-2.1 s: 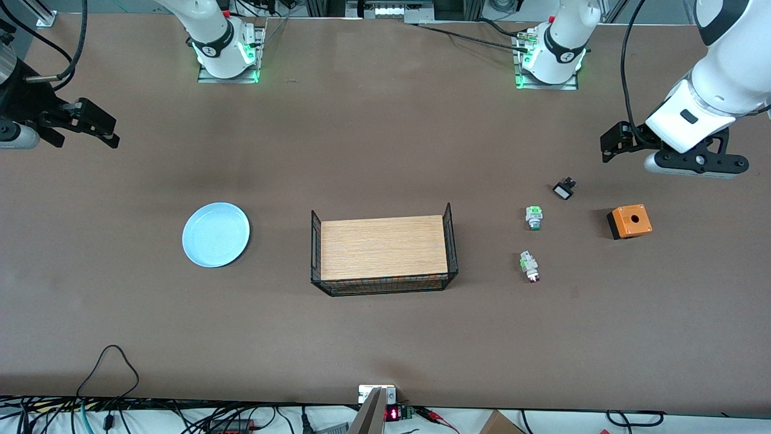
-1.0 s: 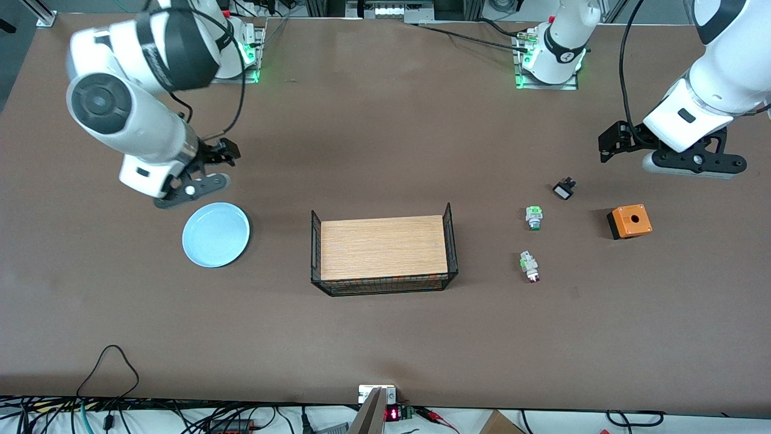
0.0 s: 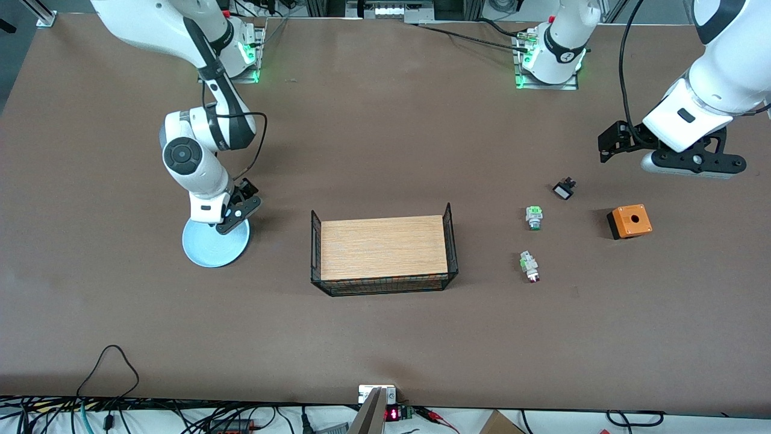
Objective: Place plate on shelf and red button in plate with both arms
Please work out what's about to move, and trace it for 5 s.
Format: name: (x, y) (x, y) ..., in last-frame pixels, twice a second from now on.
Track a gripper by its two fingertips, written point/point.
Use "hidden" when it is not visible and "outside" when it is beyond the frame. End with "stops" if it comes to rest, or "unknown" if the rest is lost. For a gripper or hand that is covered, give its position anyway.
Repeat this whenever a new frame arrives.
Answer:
light blue plate: (216, 234) (216, 234) (216, 238) (216, 252) (216, 254) (249, 236) (293, 217) (345, 204) (371, 214) (379, 231) (379, 233)
robot's right gripper: (223, 221)/(248, 202) (230, 221)/(249, 206) (239, 216)/(240, 215) (235, 225)/(236, 225) (236, 222)/(236, 221) (269, 195)/(270, 194) (311, 179)/(312, 178) (364, 161)/(364, 160) (385, 184)/(386, 183) (389, 200)/(389, 199) (387, 207)/(391, 195)

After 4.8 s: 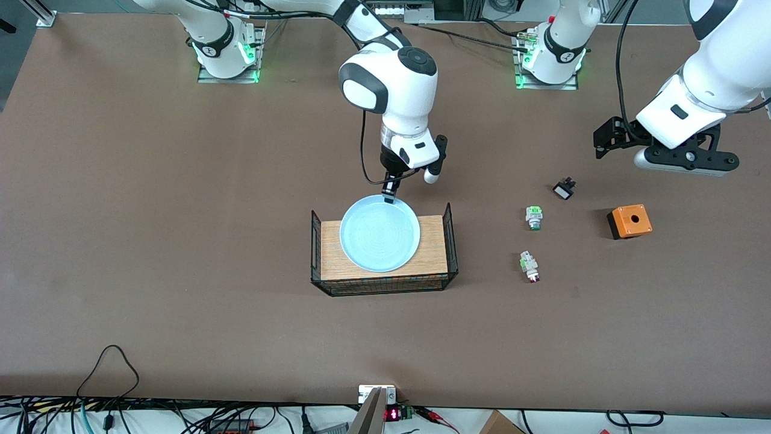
red button with white body: (529, 266) (529, 266) (529, 266) (529, 266) hidden hidden (529, 266) (529, 266) hidden (427, 207) (377, 217)
robot's left gripper: (599, 155)/(647, 159) (598, 155)/(646, 160) (573, 178)/(615, 183) (520, 235)/(556, 233) (511, 269)/(543, 264) (508, 266)/(534, 262) (520, 269)/(534, 266) (523, 266)/(534, 264) (512, 236)/(526, 236) (415, 197)/(430, 201) (367, 222)/(380, 225)
robot's right gripper: (388, 203)/(390, 199) (368, 209)/(380, 186) (280, 209)/(311, 180) (152, 224)/(200, 200) (76, 180)/(129, 172) (51, 151)/(99, 157) (83, 158)/(126, 163) (84, 145)/(126, 150) stops

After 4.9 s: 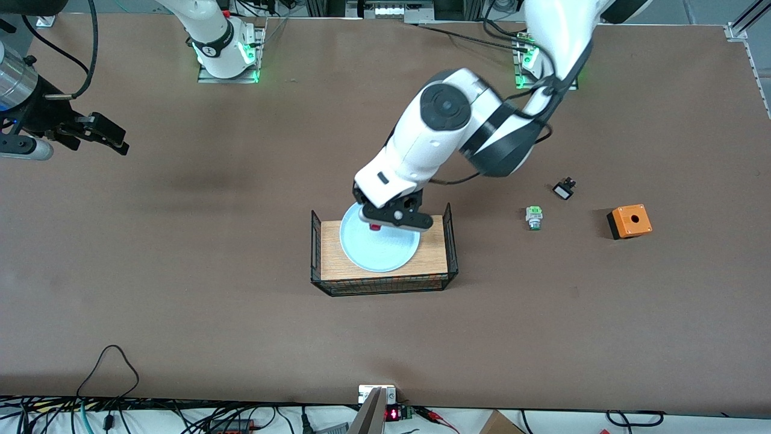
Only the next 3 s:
red button with white body: (377, 213) (378, 225) (378, 236) stops
robot's left gripper: (368, 210)/(382, 213) (370, 231)/(385, 233) (371, 231)/(407, 235) (438, 214)/(480, 214) (497, 165)/(546, 171) (585, 150)/(637, 156) (610, 143)/(658, 150)

